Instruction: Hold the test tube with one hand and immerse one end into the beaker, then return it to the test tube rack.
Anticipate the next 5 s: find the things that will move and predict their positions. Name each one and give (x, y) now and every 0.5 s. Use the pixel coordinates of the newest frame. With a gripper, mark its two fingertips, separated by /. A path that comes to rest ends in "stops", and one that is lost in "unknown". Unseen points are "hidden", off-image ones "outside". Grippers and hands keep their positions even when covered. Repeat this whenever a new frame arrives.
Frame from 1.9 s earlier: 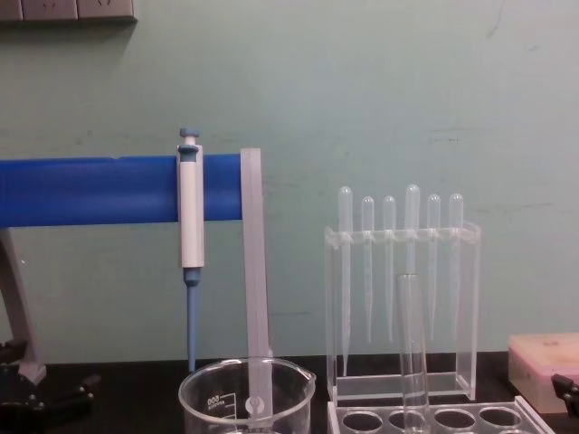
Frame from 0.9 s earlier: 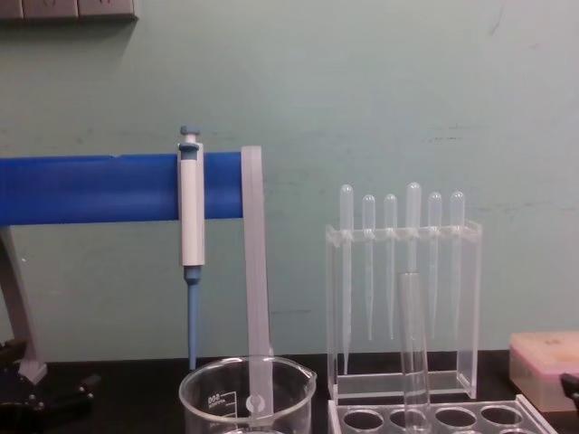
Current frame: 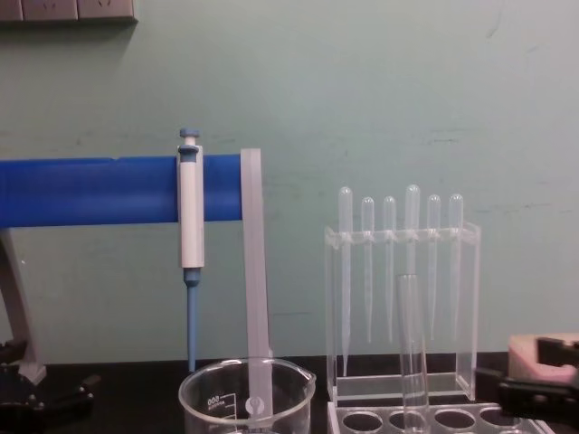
glass test tube with liquid: (413, 387) (413, 387) (413, 387) (416, 386) (425, 380) (428, 361) (426, 322) (428, 284) (428, 284) (429, 285) (389, 259)
robot's right gripper: (485, 386)/(544, 350) (387, 341)/(448, 324) (358, 322)/(413, 316) (370, 322)/(396, 319) (384, 311)/(393, 310) (382, 290)/(391, 287) (373, 245)/(382, 240) (376, 207)/(386, 203) (378, 210)/(387, 206) (377, 210)/(386, 206) (347, 190)/(357, 186)

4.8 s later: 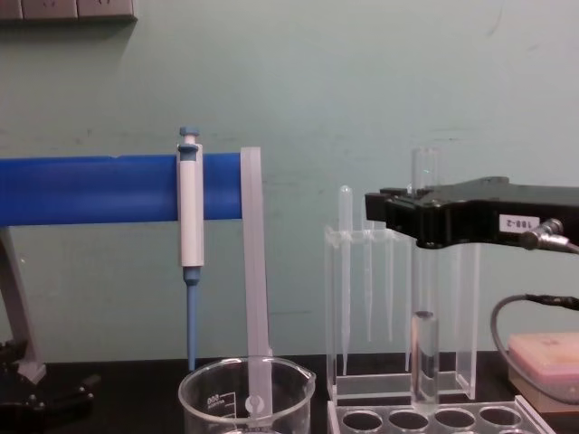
glass test tube with liquid: (425, 281) (336, 235) (261, 242) (244, 303) (241, 342) (242, 363) (245, 371) stops
robot's right gripper: (374, 207)/(384, 203) (283, 153)/(293, 149) (210, 170)/(221, 166) (198, 234)/(209, 229) (195, 274)/(206, 268) (196, 299)/(207, 293) (200, 305)/(211, 300) stops

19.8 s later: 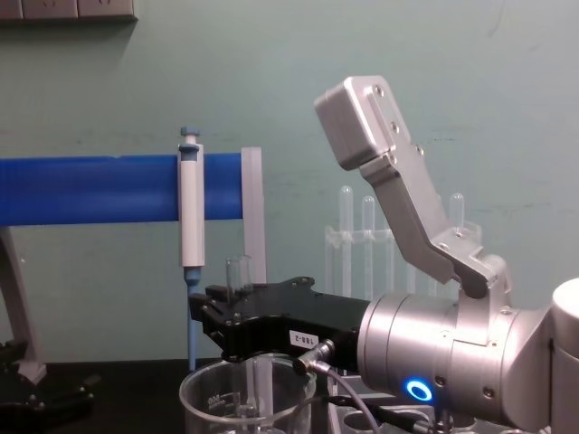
glass test tube with liquid: (245, 371) (245, 371) (245, 371) (242, 348) (236, 260) (311, 214) (380, 215) (418, 279) (422, 319) (419, 344) (413, 373)
robot's right gripper: (200, 305)/(210, 299) (200, 305)/(210, 299) (200, 305)/(210, 299) (196, 274)/(207, 269) (191, 186)/(201, 182) (243, 112)/(253, 109) (344, 144)/(354, 141) (374, 213)/(383, 208) (375, 243)/(385, 238) (374, 273)/(384, 268) (367, 301)/(376, 296)

